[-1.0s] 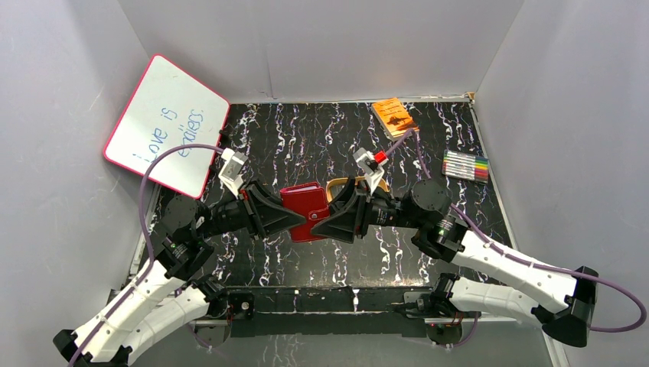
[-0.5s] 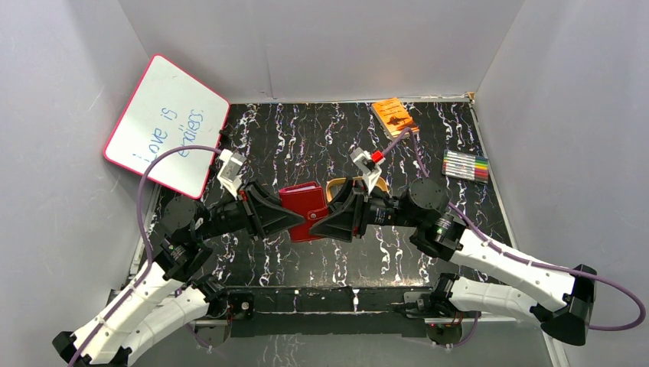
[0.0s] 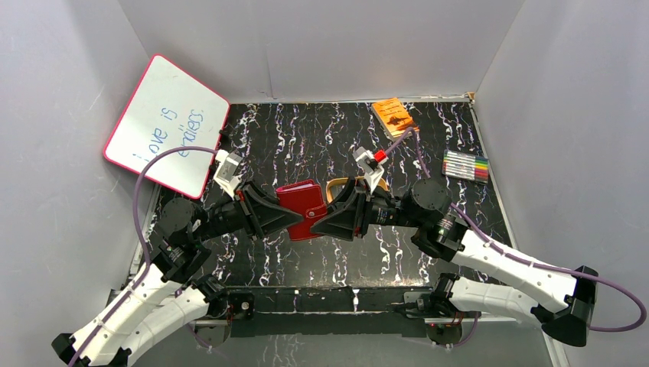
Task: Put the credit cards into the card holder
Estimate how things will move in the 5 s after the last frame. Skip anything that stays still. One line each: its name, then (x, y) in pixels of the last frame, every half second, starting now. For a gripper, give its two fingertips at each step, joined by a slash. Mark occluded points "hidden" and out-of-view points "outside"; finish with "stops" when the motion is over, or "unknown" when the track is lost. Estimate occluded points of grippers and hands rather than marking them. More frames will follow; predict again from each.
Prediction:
red leather card holder: (303, 210) (304, 210) (317, 207) (336, 205) (329, 223) (323, 223) (318, 202) (350, 243) (352, 248) stops
robot's left gripper: (303, 213)/(303, 215) (303, 213)/(303, 215) (280, 193)/(288, 203) (255, 189)/(281, 189) (249, 208)/(275, 211) (251, 206)/(277, 211) (246, 204)/(272, 208) (246, 204)/(272, 208) (249, 206)/(275, 209) stops
robot's right gripper: (311, 227)/(310, 220) (310, 225)/(310, 221) (317, 215)/(319, 212) (343, 230)/(348, 228) (326, 237)/(330, 238) (316, 233)/(320, 234) (315, 211)/(319, 212) (350, 250)/(355, 251) (351, 253)/(355, 255) (352, 250)/(356, 253) (355, 253)/(363, 256)

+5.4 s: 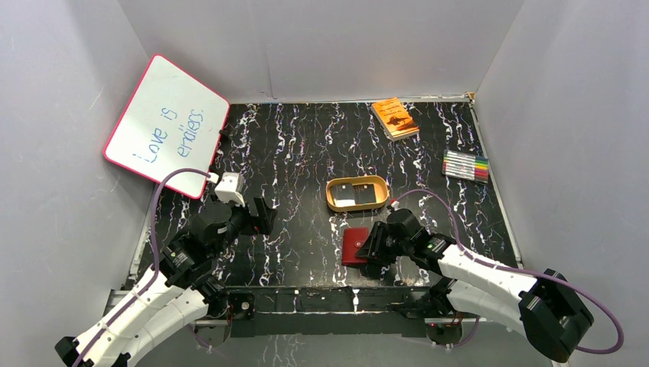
robot's left gripper: (251, 207)/(276, 210) (251, 207)/(277, 211) (252, 207)/(277, 211) (252, 207)/(277, 211) (252, 207)/(277, 211) (252, 207)/(278, 211) (249, 211)/(276, 209) (247, 216)/(273, 206) (237, 147)/(267, 141) (219, 95)/(255, 89) (204, 70)/(242, 64)
robot's right gripper: (356, 254)/(364, 257) (357, 253)/(366, 257) (362, 254)/(373, 258) (371, 260)/(377, 262) (366, 256)/(372, 258) (371, 249)/(381, 251) (369, 211)/(396, 215) (377, 190)/(405, 196) (395, 105)/(433, 107) (432, 50)/(481, 58) (388, 77)/(432, 61)

